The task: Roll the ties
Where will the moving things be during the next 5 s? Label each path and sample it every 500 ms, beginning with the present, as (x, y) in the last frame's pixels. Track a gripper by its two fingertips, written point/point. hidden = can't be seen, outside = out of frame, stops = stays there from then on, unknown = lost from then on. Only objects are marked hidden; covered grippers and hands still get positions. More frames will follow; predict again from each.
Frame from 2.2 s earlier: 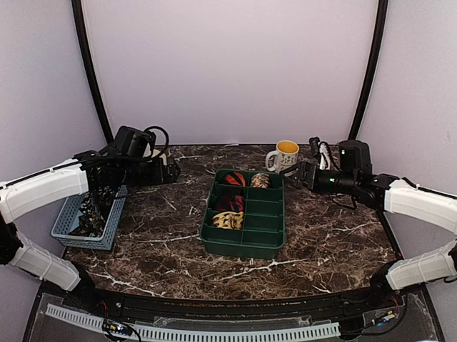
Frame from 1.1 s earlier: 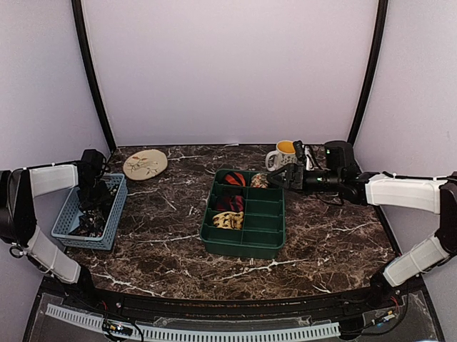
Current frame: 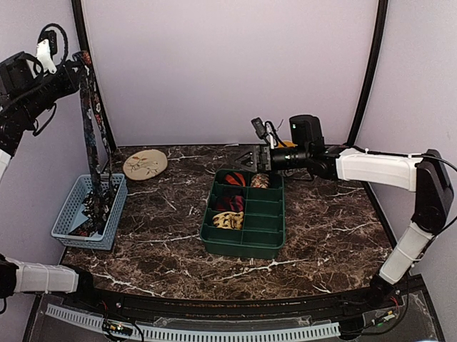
dark floral tie: (96, 151) (117, 138) (141, 140) (148, 149) (157, 145) (181, 161) (209, 157) (229, 177) (237, 236) (234, 255) (226, 230)
green divided organizer tray: (243, 214) (243, 214) (243, 214) (243, 214) (243, 214) (243, 214) (243, 214) (244, 213) (244, 211) (243, 207) (242, 187)
left gripper: (84, 64)/(83, 60) (113, 54)/(111, 48) (142, 64)/(140, 56) (150, 75)/(148, 67) (153, 87)/(151, 81) (165, 152)/(165, 147) (170, 201)/(171, 196) (172, 210)/(171, 206) (176, 209)/(175, 204) (177, 201)/(178, 197) (174, 196)/(176, 190)
right gripper: (236, 160)/(237, 165) (183, 148)/(184, 154) (136, 147)/(135, 154) (141, 145)/(140, 150) (162, 132)/(161, 138) (193, 119)/(194, 125) (220, 113)/(220, 119) (241, 147)/(241, 154) (245, 222)/(249, 229) (240, 263)/(249, 270) (230, 230)/(238, 239)

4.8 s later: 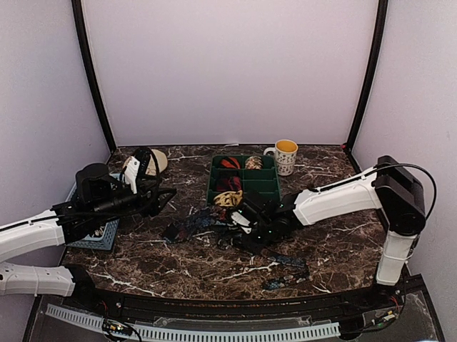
dark floral tie: (228, 237) (223, 218) (215, 222) (207, 236) (204, 243) (204, 243) (205, 244) (218, 244) (239, 244) (246, 245) (246, 241)
green divided organizer tray: (243, 192) (240, 177) (239, 172) stops
left gripper: (174, 194)/(176, 190) (174, 198)/(176, 190) (174, 199)/(175, 190) (174, 198)/(173, 190) (192, 214)/(192, 206) (203, 217)/(205, 210) (204, 213)/(205, 207) (253, 216)/(255, 211) (275, 234)/(279, 228) (243, 245)/(250, 239) (221, 248)/(230, 243)
right gripper: (231, 237)/(239, 245) (229, 217)/(237, 225) (221, 214)/(229, 222) (211, 218)/(219, 226) (237, 186)/(239, 192) (252, 180)/(255, 186) (268, 175)/(271, 182) (301, 164)/(307, 175) (314, 175)/(321, 185) (292, 218)/(298, 224) (295, 235)/(301, 242)

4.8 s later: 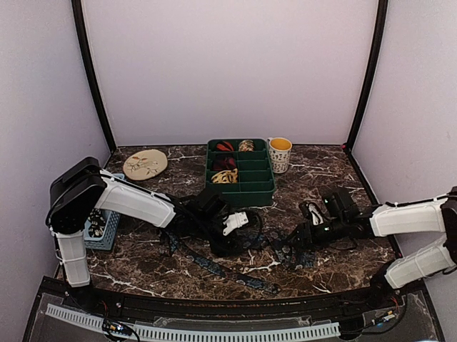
dark floral tie: (246, 245) (245, 236) (245, 236) (246, 242) (244, 242) (245, 240) (251, 236) (261, 232) (264, 231) (267, 235) (265, 240)
left gripper: (234, 254)/(243, 249) (207, 241)/(215, 236) (193, 245)/(202, 240) (197, 251)/(206, 246) (199, 232)/(209, 228) (201, 249)/(210, 246) (225, 248)/(234, 244) (208, 226)/(220, 220) (198, 235)/(209, 229) (213, 257)/(222, 252) (211, 259)/(220, 254)
right gripper: (284, 242)/(291, 248) (307, 228)/(313, 235) (323, 216)/(330, 224) (317, 211)/(326, 220) (287, 222)/(295, 230) (291, 222)/(298, 230) (312, 218)/(321, 226) (309, 206)/(317, 214) (282, 209)/(291, 217) (274, 217)/(282, 225) (275, 221)/(283, 228)

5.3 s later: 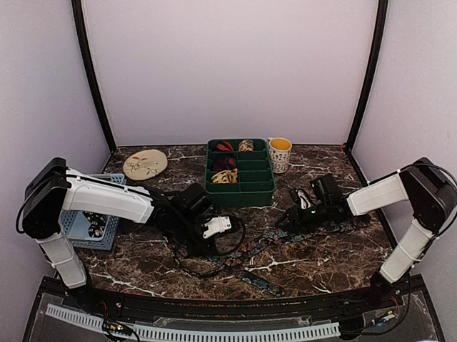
dark floral tie: (264, 243) (263, 243) (258, 245) (256, 245) (261, 244) (261, 244) (261, 244) (261, 244) (262, 244) (268, 239) (273, 236)
left gripper: (208, 259)/(218, 254) (207, 258)/(214, 255) (195, 209)/(199, 205) (210, 167)/(212, 162) (244, 178)/(245, 174) (252, 177)/(254, 172) (259, 182)/(261, 176) (261, 189)/(264, 183) (250, 201)/(257, 194) (192, 223)/(204, 217) (181, 225)/(190, 220)
right gripper: (276, 224)/(284, 231) (276, 224)/(285, 231) (274, 227)/(282, 233) (268, 211)/(274, 218) (269, 179)/(271, 187) (269, 175)/(269, 186) (270, 165)/(266, 183) (272, 166)/(270, 180) (279, 171)/(280, 176) (298, 178)/(298, 183) (306, 184)/(306, 189)

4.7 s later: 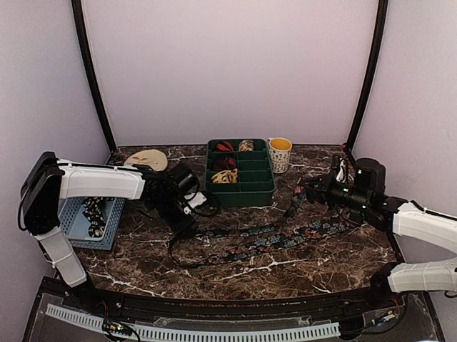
dark floral tie: (269, 239) (274, 234) (267, 234) (250, 241) (240, 244) (240, 244) (240, 244) (239, 244) (236, 244) (233, 244) (227, 245)
left gripper: (184, 238)/(196, 233) (179, 218)/(188, 213) (159, 229)/(167, 223) (172, 232)/(184, 225) (201, 240)/(215, 234) (234, 252)/(248, 248) (231, 252)/(244, 249) (233, 251)/(245, 249) (238, 249)/(251, 247) (243, 247)/(256, 245) (230, 250)/(244, 246)
right gripper: (301, 182)/(301, 187) (308, 184)/(309, 189) (306, 198)/(307, 203) (294, 215)/(296, 221) (287, 225)/(289, 231) (287, 225)/(289, 231) (287, 224)/(289, 230) (290, 223)/(292, 229) (296, 223)/(300, 229) (303, 222)/(307, 228) (304, 223)/(309, 229)

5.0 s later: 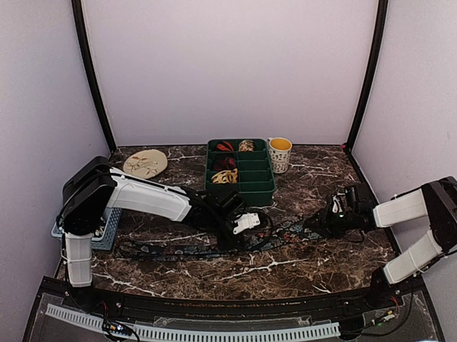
left gripper: (229, 250)/(243, 247) (236, 242)/(248, 237) (243, 233)/(253, 227) (241, 239)/(254, 234) (245, 239)/(259, 235) (246, 246)/(261, 242) (246, 254)/(262, 251) (250, 252)/(265, 250) (250, 248)/(265, 245) (251, 245)/(265, 243) (260, 241)/(274, 239)
right gripper: (303, 223)/(308, 229) (306, 221)/(312, 229) (308, 219)/(316, 228) (305, 223)/(313, 231) (304, 227)/(312, 235) (300, 230)/(308, 237) (295, 233)/(303, 239) (293, 233)/(301, 239) (295, 230)/(302, 236) (295, 233)/(303, 238) (295, 234)/(303, 239)

